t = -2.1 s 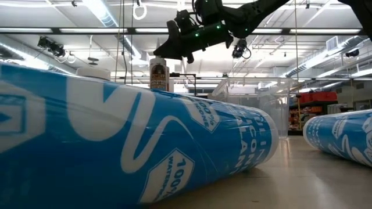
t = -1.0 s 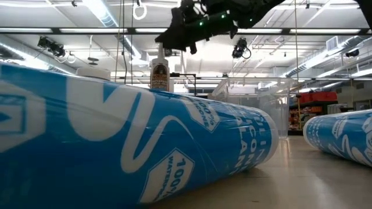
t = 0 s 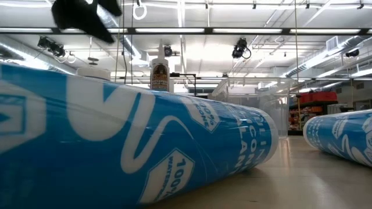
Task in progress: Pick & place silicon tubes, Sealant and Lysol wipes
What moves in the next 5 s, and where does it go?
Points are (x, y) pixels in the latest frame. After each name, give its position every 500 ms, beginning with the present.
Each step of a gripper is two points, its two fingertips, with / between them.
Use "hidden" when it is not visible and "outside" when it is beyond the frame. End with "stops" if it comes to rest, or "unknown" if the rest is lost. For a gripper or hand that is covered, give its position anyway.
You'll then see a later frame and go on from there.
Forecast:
robot's left gripper: (114, 41)/(121, 14) (93, 77)/(96, 35) (77, 114)/(73, 71) (63, 162)/(50, 158) (71, 162)/(64, 164) (119, 124)/(123, 121) (160, 52)/(172, 41) outside outside stops

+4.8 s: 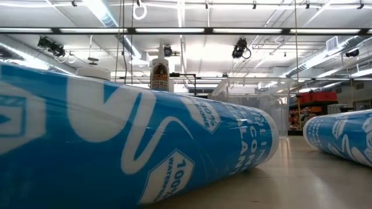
orange and white sealant tube: hidden hidden hidden hidden (185, 1) (183, 19) (166, 42) (163, 58) (160, 74) (158, 80) (155, 86)
robot's left gripper: outside outside outside outside outside (106, 35)/(112, 20) (101, 34)/(105, 20) stops
robot's right gripper: outside outside outside outside outside outside outside (162, 10)/(163, 11) (156, 30)/(157, 30) (149, 40)/(150, 40) (150, 44)/(151, 45)

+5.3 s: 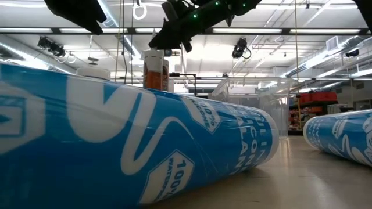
blue and white silicone tube: (122, 140) (122, 140) (122, 140) (122, 140) (122, 140) (122, 140) (122, 140) (122, 140) (128, 143) (120, 139) (112, 136)
robot's left gripper: (102, 34)/(106, 21) (103, 34)/(107, 22) (112, 33)/(121, 11) (137, 54)/(156, 17) (152, 75)/(179, 5) (154, 119)/(187, 51) (166, 114)/(197, 10) (157, 127)/(184, 55) (132, 181)/(145, 181) (104, 179)/(92, 203) (126, 172)/(122, 186)
robot's right gripper: (150, 44)/(152, 46) (150, 35)/(155, 40) outside outside outside outside outside outside outside outside outside

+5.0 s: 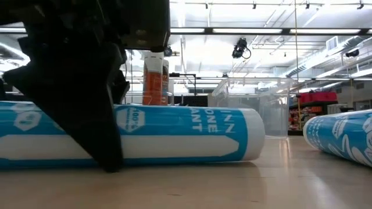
blue and white silicone tube: (112, 136) (146, 82) (173, 38) hidden hidden hidden hidden hidden hidden hidden hidden
robot's left gripper: (126, 172)/(122, 186) (164, 105)/(173, 105) (182, 47)/(193, 37) outside outside outside outside outside outside outside outside

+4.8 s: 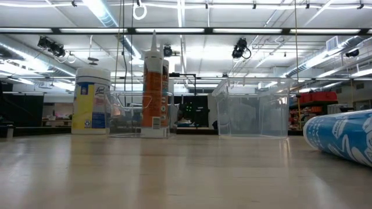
blue and white silicone tube: hidden hidden hidden (227, 15) (232, 34) (232, 69) (233, 87) (234, 98) (233, 102) stops
robot's left gripper: outside outside outside (174, 1)/outside (172, 16)/(184, 9) (172, 17)/(184, 10) (172, 17)/(184, 10) (172, 19)/(184, 12) (173, 19)/(185, 13) (173, 19)/(185, 13) (182, 25)/(197, 7)
robot's right gripper: outside outside outside outside (230, 4)/(238, 8) (223, 46)/(231, 48) (221, 70)/(228, 72) (220, 78)/(228, 80) (221, 80)/(230, 83) (221, 77)/(232, 80) (230, 42)/(240, 49)

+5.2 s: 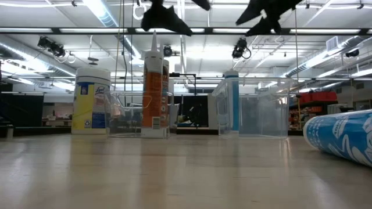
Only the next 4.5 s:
blue and white silicone tube: hidden hidden hidden hidden hidden hidden hidden hidden (366, 31) (354, 37)
robot's left gripper: (191, 34)/(207, 10) (248, 32)/outside (248, 62)/(278, 19) (248, 59)/(276, 19) (248, 59)/(275, 20) (248, 59)/(275, 21) (248, 58)/(275, 21) (249, 57)/(275, 20) (260, 40)/(283, 6) (270, 22)/outside
robot's right gripper: (236, 24)/(244, 35) (249, 5)/(252, 22) outside/(290, 26) outside outside outside outside outside outside outside

